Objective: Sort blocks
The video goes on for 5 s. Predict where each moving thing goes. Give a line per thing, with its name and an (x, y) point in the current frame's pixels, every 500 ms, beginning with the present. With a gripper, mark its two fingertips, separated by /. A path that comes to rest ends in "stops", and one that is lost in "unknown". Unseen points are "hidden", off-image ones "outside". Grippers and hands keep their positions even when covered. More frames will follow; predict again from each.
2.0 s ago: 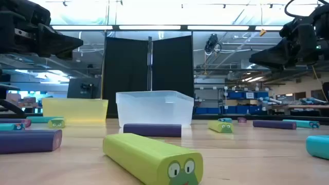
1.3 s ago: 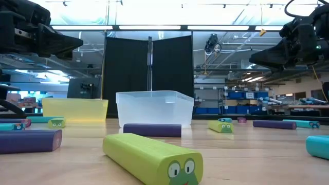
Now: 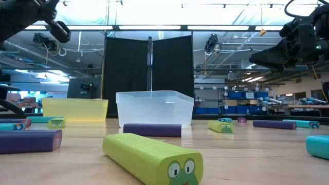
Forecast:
green frog block: (57, 123) (57, 123) (57, 123) (57, 123) (57, 122) (57, 122) (57, 121) (69, 107) (85, 88) (97, 69) (83, 86)
robot's left gripper: outside outside (70, 78)/(68, 75) (36, 82)/(31, 80) (76, 86)/(65, 88) (69, 107)/(49, 112) (65, 119)/(43, 125) (69, 125)/(49, 130) (71, 124)/(64, 126) (98, 70)/(99, 70) (82, 79)/(90, 81)
robot's right gripper: (251, 58)/(249, 61) (250, 39)/(249, 43) (263, 4)/(260, 11) (262, 6)/(259, 13) (261, 8)/(258, 15) (260, 10)/(258, 16) (258, 13)/(256, 20) (258, 15)/(255, 21) (257, 16)/(255, 22) (257, 16)/(256, 22) (251, 24)/(250, 30)

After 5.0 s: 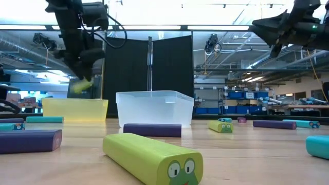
green frog block: (83, 86) (80, 118) stops
purple block: (242, 120) (242, 120) (242, 120) (242, 120) (242, 120) (243, 120) (243, 118) (192, 62) (172, 82) (163, 120) (163, 120)
robot's left gripper: (82, 79)/(90, 81) (97, 72)/(109, 72) (118, 60)/(128, 56) (118, 60)/(128, 56) (120, 58)/(130, 54) (121, 57)/(130, 53) (121, 57)/(131, 52) (121, 57)/(131, 52) (123, 56)/(133, 51) (105, 70)/(112, 68) (66, 76)/(65, 70)
robot's right gripper: (251, 24)/(250, 30) (243, 25)/(240, 32) (233, 64)/(236, 66) (233, 99)/(245, 101) (233, 120)/(251, 121) (239, 124)/(248, 124) (237, 120)/(243, 120) (184, 59)/(187, 64) (164, 69)/(169, 77) (169, 37)/(174, 49) (189, 42)/(193, 52)

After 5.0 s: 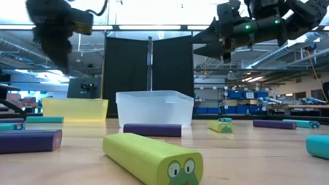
teal block: (4, 128) (4, 128) (4, 128) (21, 121) (107, 86) (194, 50) (287, 28) hidden hidden hidden hidden
robot's left gripper: (66, 76)/(65, 70) (39, 103)/(17, 95) (9, 130)/outside (5, 146)/outside (64, 115)/(57, 119) (186, 23)/(187, 21) (291, 34)/(299, 29) outside outside outside (240, 20)/(250, 13)
robot's right gripper: (189, 42)/(193, 52) (188, 45)/(192, 54) (188, 44)/(192, 53) (188, 42)/(192, 52) (191, 27)/(193, 38) outside outside outside outside outside outside

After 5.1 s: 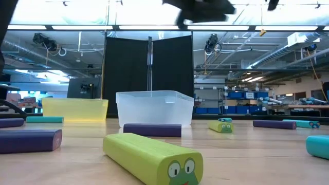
purple block: (274, 124) (274, 124) (274, 124) (274, 124) (274, 124) (252, 113) (212, 92) (172, 71) (162, 87) (154, 106) (147, 122)
robot's left gripper: (226, 18)/(234, 11) (157, 11)/(162, 4) (137, 20)/(141, 14) (136, 24)/(140, 19) (136, 24)/(140, 19) (136, 24)/(140, 19) (136, 24)/(140, 19) (136, 24)/(140, 18) (135, 29)/(139, 23) (115, 68)/(119, 64) (71, 84)/(75, 82)
robot's right gripper: outside (219, 35)/(223, 44) (245, 91)/(249, 94) (257, 116)/(262, 116) (264, 133)/(269, 130) (262, 129)/(264, 128) (203, 76)/(206, 80) (162, 61)/(164, 67) (159, 52)/(165, 64) (202, 46)/(205, 59) (207, 45)/(209, 58)

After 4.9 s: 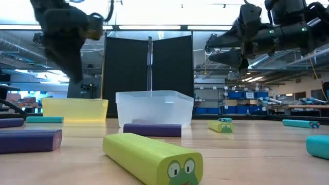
purple block: (7, 123) (7, 123) (7, 123) (7, 123) (7, 123) (20, 117) (99, 72) (159, 77) (157, 111) (157, 118) (157, 118)
robot's left gripper: (77, 84)/(80, 81) (29, 97)/(40, 97) outside/(5, 118) outside/(2, 133) outside/(3, 134) outside/(0, 132) (114, 64)/(118, 61) (161, 80)/(168, 77) (153, 63)/(166, 56) (130, 36)/(139, 31) (122, 40)/(131, 34)
robot's right gripper: (207, 46)/(209, 58) (208, 42)/(209, 55) (208, 42)/(209, 55) (208, 43)/(209, 55) (208, 43)/(209, 55) (208, 41)/(209, 54) (207, 35)/(208, 48) (210, 14)/(207, 32) (203, 30)/(207, 45) (206, 90)/(220, 97) (203, 114)/(228, 117)

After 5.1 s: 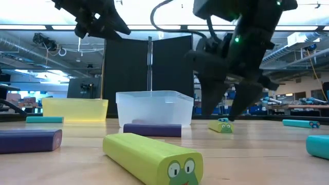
green frog block: (221, 126) (225, 115) (230, 104) (204, 65) (131, 53) (98, 64) (87, 93) (88, 118) stops
robot's left gripper: (122, 39)/(130, 32) (121, 37)/(129, 31) (119, 29)/(126, 22) (112, 23)/(118, 15) (98, 9)/outside (94, 8)/outside (93, 8)/outside (92, 11)/(98, 2) (89, 18)/(95, 9) (85, 44)/(83, 37) (15, 95)/outside
robot's right gripper: (205, 120)/(231, 122) (213, 135)/(234, 135) (222, 130)/(231, 131) (190, 58)/(197, 62) (126, 51)/(130, 57) (90, 57)/(95, 61) (85, 81)/(93, 86) (82, 69)/(95, 77) (94, 47)/(106, 56) (155, 22)/(160, 34) outside/(206, 10)

